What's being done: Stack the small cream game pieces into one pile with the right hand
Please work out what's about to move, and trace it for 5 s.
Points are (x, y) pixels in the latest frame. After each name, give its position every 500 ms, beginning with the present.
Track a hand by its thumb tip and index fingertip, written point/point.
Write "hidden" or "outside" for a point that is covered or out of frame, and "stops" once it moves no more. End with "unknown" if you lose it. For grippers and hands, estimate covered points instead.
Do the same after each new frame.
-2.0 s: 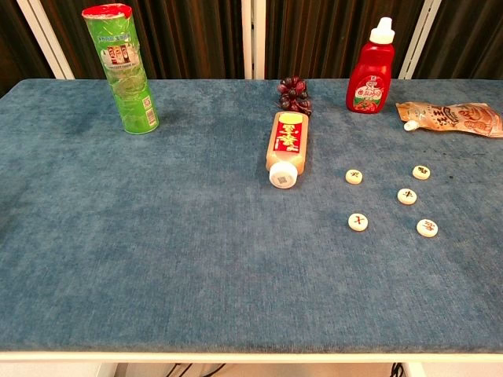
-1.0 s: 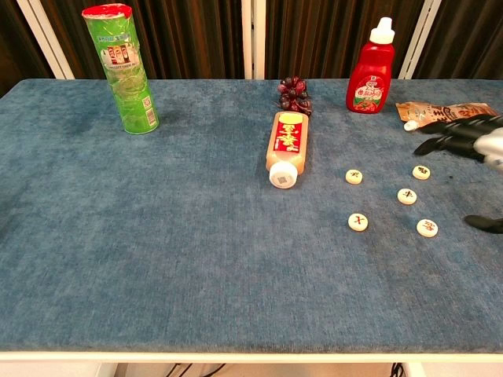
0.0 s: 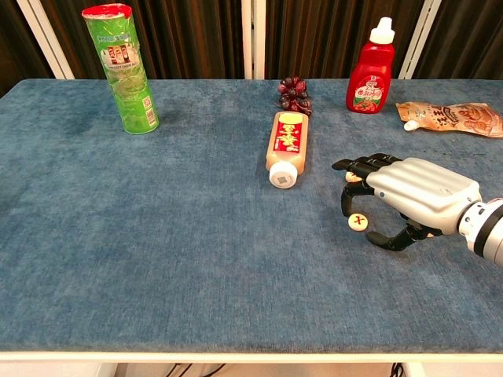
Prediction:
cream game piece with red X: (358, 222) (368, 212) (401, 200) (431, 214) (432, 222) stops
right robot hand: (368, 236)/(347, 214) (375, 221)/(360, 205) (407, 210)/(392, 193) (438, 224)/(421, 207) (440, 232)/(422, 216) (439, 235)/(421, 218) (444, 224)/(415, 195) (419, 180)/(392, 150) (379, 180)/(358, 154) (364, 185)/(348, 165) (362, 182)/(350, 166)

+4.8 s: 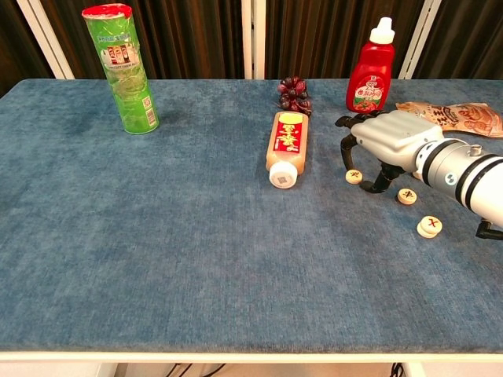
cream game piece with black character: (354, 177) (355, 169) (396, 168) (438, 192) (444, 212) (440, 217) (436, 221) stops
right robot hand: (362, 185)/(350, 169) (362, 177)/(351, 162) (403, 176)/(390, 160) (447, 201)/(430, 184) (454, 221)/(437, 204) (449, 226)/(432, 209) (445, 229)/(428, 213) (447, 230)/(427, 212) (456, 208)/(429, 183) (442, 193)/(419, 170) (432, 200)/(404, 170)

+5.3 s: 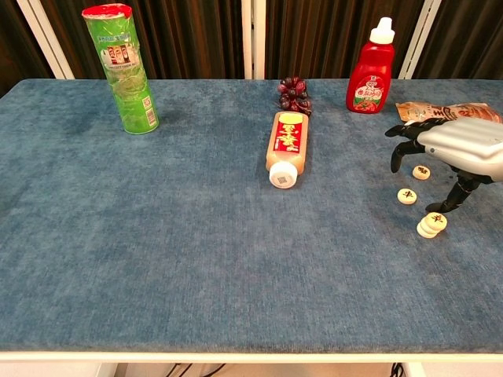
cream game piece with black character: (406, 196) (406, 196) (403, 194) (406, 184) (429, 183) (447, 206) (442, 213) (442, 214) (442, 216) stops
right robot hand: (428, 208)/(395, 171) (414, 204)/(385, 171) (409, 202)/(392, 182) (412, 193)/(400, 177) (435, 192)/(421, 175) (455, 216)/(437, 198) (451, 223)/(434, 205) (451, 224)/(434, 206) (450, 225)/(434, 207) (448, 227)/(426, 205) (445, 230)/(411, 200)

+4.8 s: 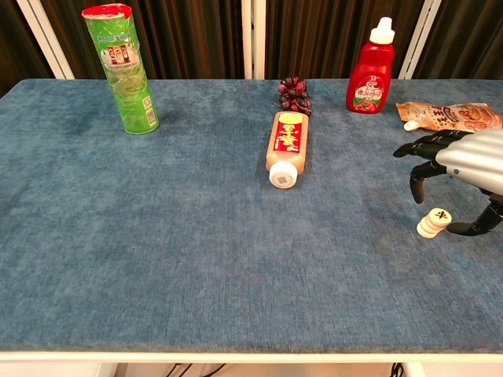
cream game piece with dense black character: hidden (421, 173) (421, 173) (421, 173) (421, 173) (421, 173) (422, 174) (426, 162) (434, 189) (441, 206) (444, 211)
right robot hand: (448, 228)/(419, 202) (441, 232)/(402, 197) (437, 229)/(398, 193) (457, 179)/(423, 140) (441, 182)/(417, 148) (427, 179)/(412, 158) (426, 181)/(417, 167) (430, 171)/(420, 156) (441, 198)/(425, 182) (449, 215)/(432, 199) (453, 220)/(436, 204)

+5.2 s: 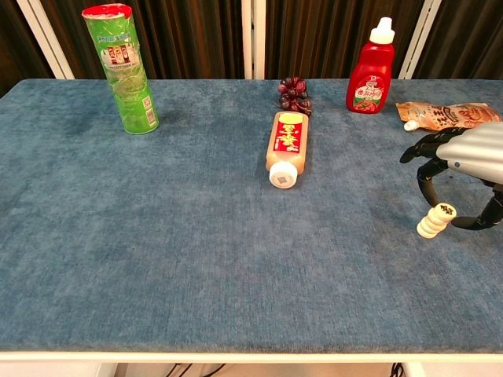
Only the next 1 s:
right robot hand: (454, 221)/(436, 205) (452, 221)/(426, 203) outside

